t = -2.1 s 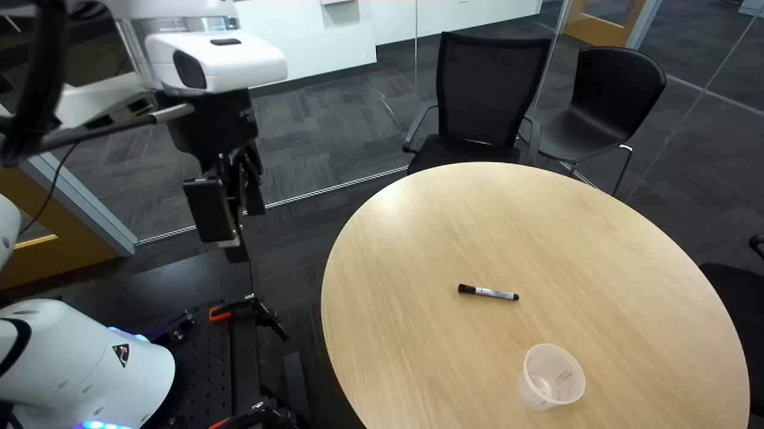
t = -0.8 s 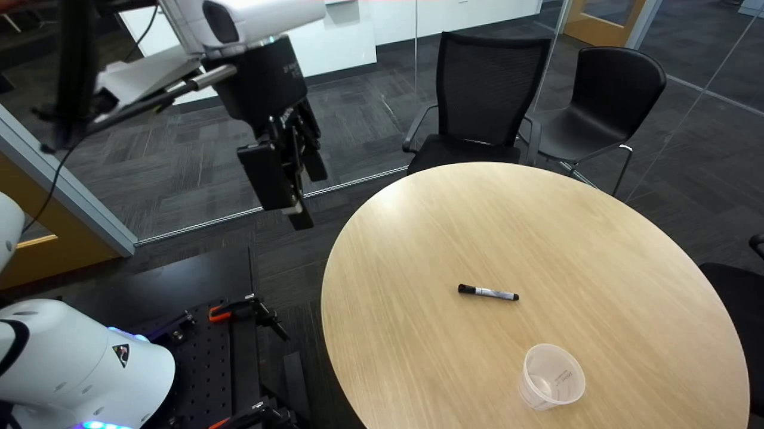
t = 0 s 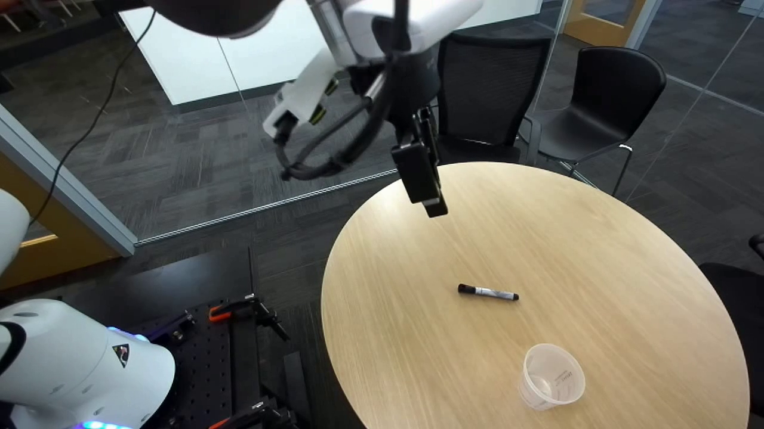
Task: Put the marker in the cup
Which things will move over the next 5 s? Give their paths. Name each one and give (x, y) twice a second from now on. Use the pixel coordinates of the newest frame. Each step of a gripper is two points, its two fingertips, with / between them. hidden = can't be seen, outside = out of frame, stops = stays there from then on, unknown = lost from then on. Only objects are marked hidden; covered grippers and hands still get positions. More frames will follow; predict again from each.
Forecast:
black and white marker: (488, 292) (488, 292) (488, 292) (488, 292) (488, 292) (488, 292) (488, 292) (488, 292) (489, 290) (489, 285) (490, 275)
gripper: (440, 210)/(436, 164) (473, 230)/(467, 188) (464, 245)/(459, 208) (465, 246)/(460, 210) (479, 258)/(481, 220) (503, 277)/(509, 240) (507, 292)/(513, 258) (497, 300)/(502, 269) (495, 300)/(500, 273) (499, 291)/(501, 282) (501, 286)/(502, 280)

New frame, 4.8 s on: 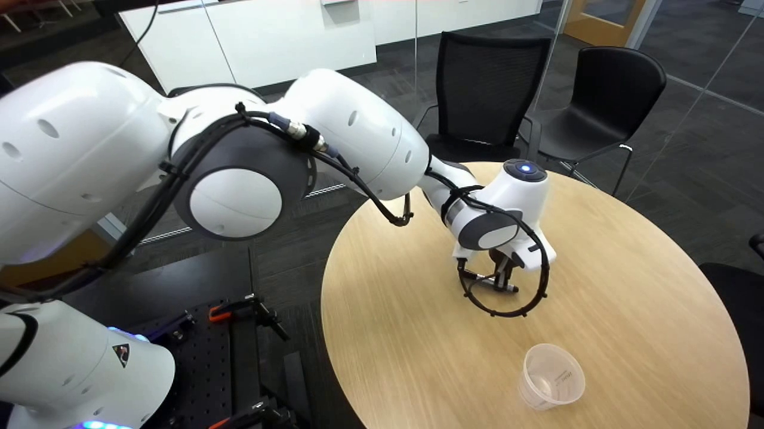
black and white marker: (489, 281) (490, 267) (493, 255) (513, 266) (532, 290) (543, 330) (549, 348) (563, 354) (590, 354) (588, 358) (561, 374)
gripper: (500, 289)/(501, 283) (504, 273)/(505, 267) (506, 263)/(507, 257) (522, 271)/(525, 266) (542, 297)/(548, 293) (545, 338)/(557, 336) (553, 357)/(566, 356) (564, 361)/(577, 360) (595, 360)/(606, 357) (596, 363)/(605, 359) (579, 377)/(598, 369)

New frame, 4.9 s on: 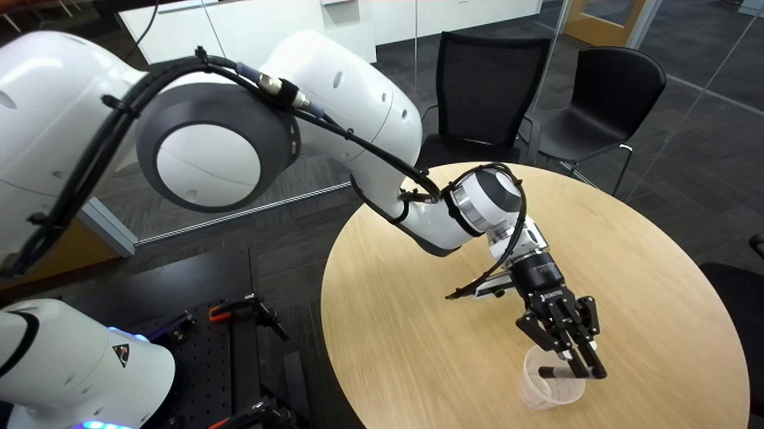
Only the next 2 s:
black and white marker: (572, 372) (535, 379) stops
gripper: (584, 375)/(596, 370) (567, 369)/(605, 353) (556, 324)/(606, 305) (510, 294)/(571, 281) (479, 283)/(543, 272)

